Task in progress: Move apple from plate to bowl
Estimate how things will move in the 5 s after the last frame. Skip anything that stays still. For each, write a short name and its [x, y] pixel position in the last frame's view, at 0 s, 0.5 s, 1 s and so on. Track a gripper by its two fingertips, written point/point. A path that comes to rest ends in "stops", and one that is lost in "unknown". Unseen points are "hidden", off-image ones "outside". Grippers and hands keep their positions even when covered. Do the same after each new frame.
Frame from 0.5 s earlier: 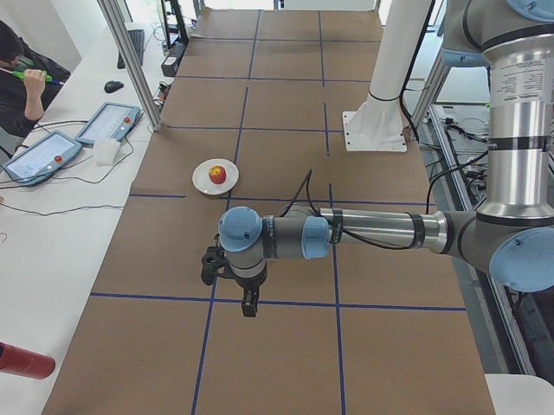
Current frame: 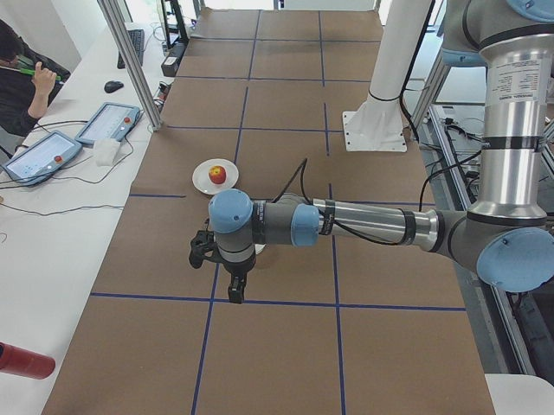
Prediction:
red and yellow apple: [217, 175] [217, 175] [217, 175] [217, 175] [217, 175] [217, 175] [217, 175] [217, 175] [218, 175] [222, 179] [226, 182]
robot gripper: [235, 303]/[238, 287] [231, 246]/[233, 233] [226, 194]/[228, 184] [219, 185]/[221, 176] [213, 176]/[214, 168] [212, 179]/[214, 171] [213, 180]/[214, 173] [214, 182]/[216, 174] [215, 185]/[218, 176] [220, 188]/[222, 178] [225, 192]/[227, 181]

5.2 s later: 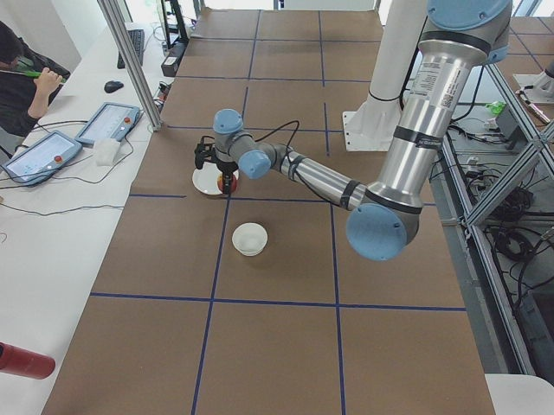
red and yellow apple: [227, 183] [236, 203] [245, 222] [251, 237] [250, 239] [250, 239] [250, 239] [250, 239] hidden hidden hidden
robot gripper: [227, 193]/[229, 182] [237, 213]/[238, 201] [247, 233]/[248, 220] [253, 248]/[255, 235] [250, 251]/[252, 236] [238, 254]/[241, 241] [226, 258]/[229, 245] [228, 281]/[231, 267] [243, 319]/[246, 304] stops

